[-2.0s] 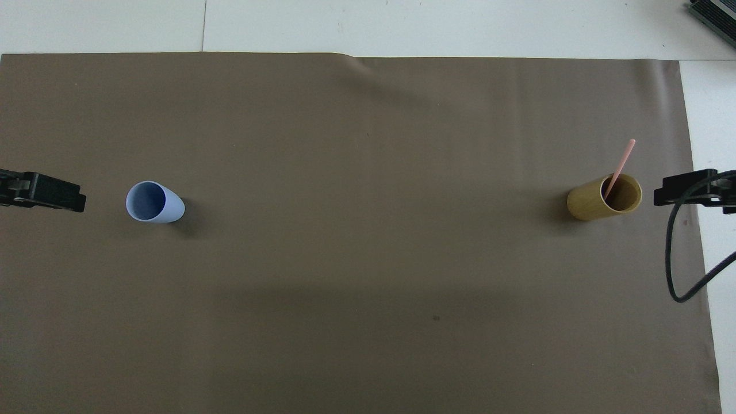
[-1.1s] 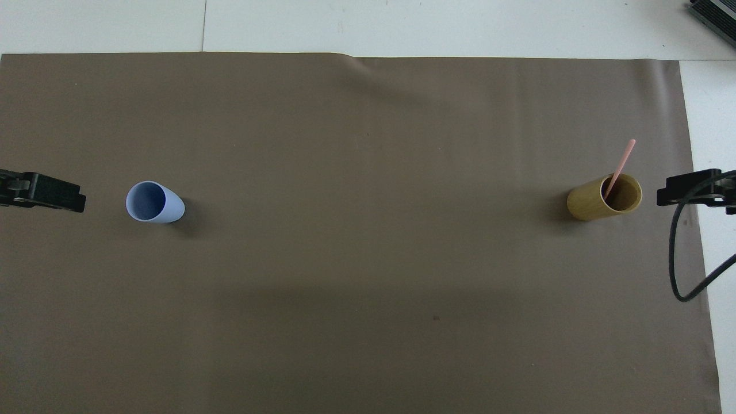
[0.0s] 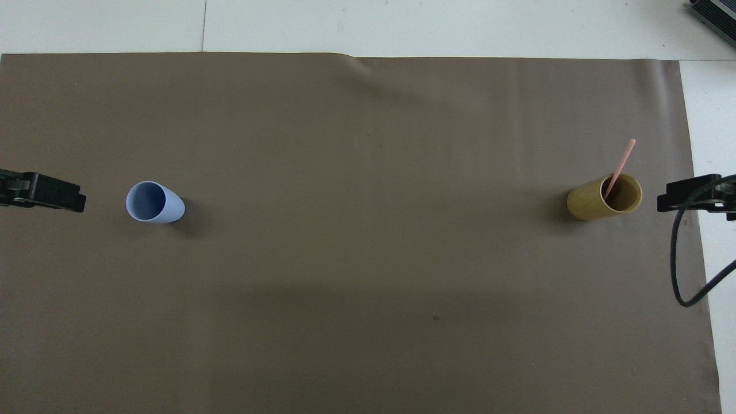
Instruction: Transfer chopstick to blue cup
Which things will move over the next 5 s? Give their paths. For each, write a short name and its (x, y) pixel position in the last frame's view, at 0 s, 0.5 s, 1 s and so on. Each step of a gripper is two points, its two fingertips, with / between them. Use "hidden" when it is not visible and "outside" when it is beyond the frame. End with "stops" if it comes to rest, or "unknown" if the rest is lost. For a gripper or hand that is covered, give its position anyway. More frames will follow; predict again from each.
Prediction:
robot's left gripper: (75, 202)/(4, 197) (75, 202)/(4, 197) (75, 202)/(4, 197) (75, 202)/(4, 197) (75, 202)/(5, 197) (74, 200)/(4, 195) (62, 192)/outside (57, 188)/outside (95, 191)/(40, 186) (125, 196)/(78, 190) (141, 197)/(102, 193)
robot's right gripper: (729, 211)/(664, 203) (729, 211)/(664, 203) (729, 212)/(664, 204) (729, 212)/(664, 203) (724, 204)/(660, 196) (715, 193)/(653, 189) (708, 177)/(648, 184) (711, 159)/(658, 177) (682, 139)/(633, 151) (665, 138)/(620, 155) (661, 138)/(618, 156)

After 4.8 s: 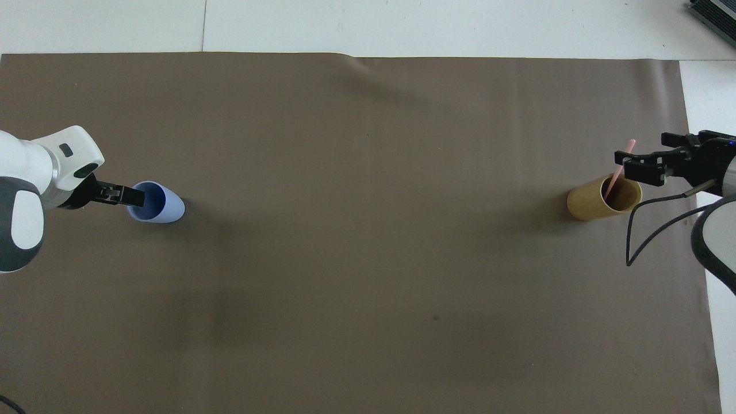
blue cup: (155, 202) (158, 203) (175, 203) (253, 209) (344, 228) (369, 237) (372, 242) (372, 251) stops
pink chopstick: (618, 174) (618, 174) (618, 174) (618, 174) (618, 174) (618, 174) (616, 174) (622, 169) (641, 162) (677, 157) (613, 174)
robot's left gripper: (139, 198)/(95, 193) (137, 197)/(118, 195) (138, 199)/(136, 199) (246, 204)/(244, 204) (326, 227)/(324, 227) (346, 233)/(344, 233) (352, 243)/(350, 243) (361, 247)/(342, 247) (332, 228)/(283, 228) (206, 194)/(151, 193) (65, 181)/outside
robot's right gripper: (662, 138)/(618, 156) (662, 136)/(618, 154) (657, 135)/(614, 153) (645, 138)/(618, 149) (637, 140)/(614, 150) (630, 142)/(620, 146) (627, 143)/(623, 145) (636, 134)/(632, 136) (662, 120)/(658, 122) (716, 99)/(710, 101) (641, 113)/(634, 114)

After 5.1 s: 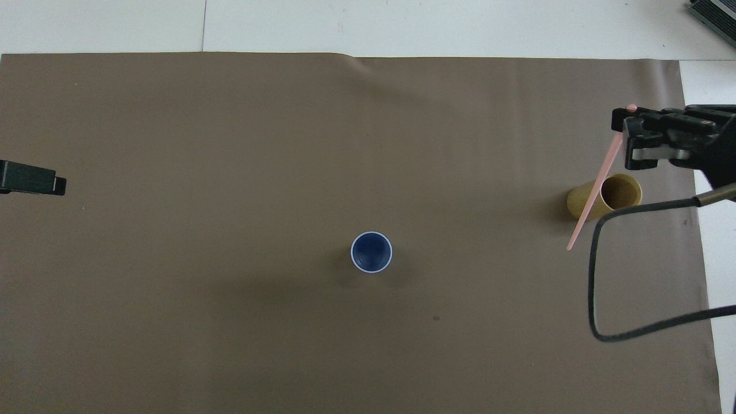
pink chopstick: (600, 177) (520, 202) (450, 208) (387, 196) (362, 212) (360, 220) (366, 229) hidden (360, 233) stops
robot's left gripper: (56, 184)/outside (49, 196)/outside (43, 199)/outside (41, 200)/outside (42, 201)/outside (42, 201)/outside (42, 202)/outside (42, 202)/outside (42, 204)/outside stops
robot's right gripper: (628, 116)/(621, 117) (542, 142)/(534, 144) (451, 160)/(444, 161) (384, 146)/(378, 147) (356, 179)/(351, 180) (352, 191)/(347, 192) (362, 195)/(354, 198) (382, 191)/(335, 205) (415, 172)/(354, 183) (525, 172)/(453, 166) (619, 194)/(550, 173)

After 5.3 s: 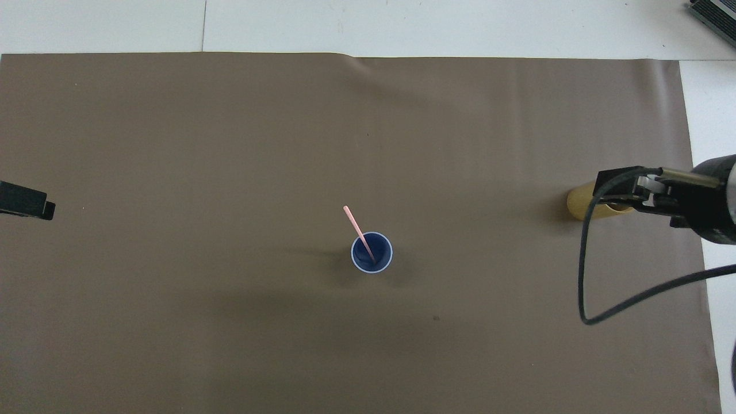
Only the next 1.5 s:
robot's right gripper: (672, 216)/(600, 194) outside/(685, 208) outside/(670, 206) outside/(673, 205)

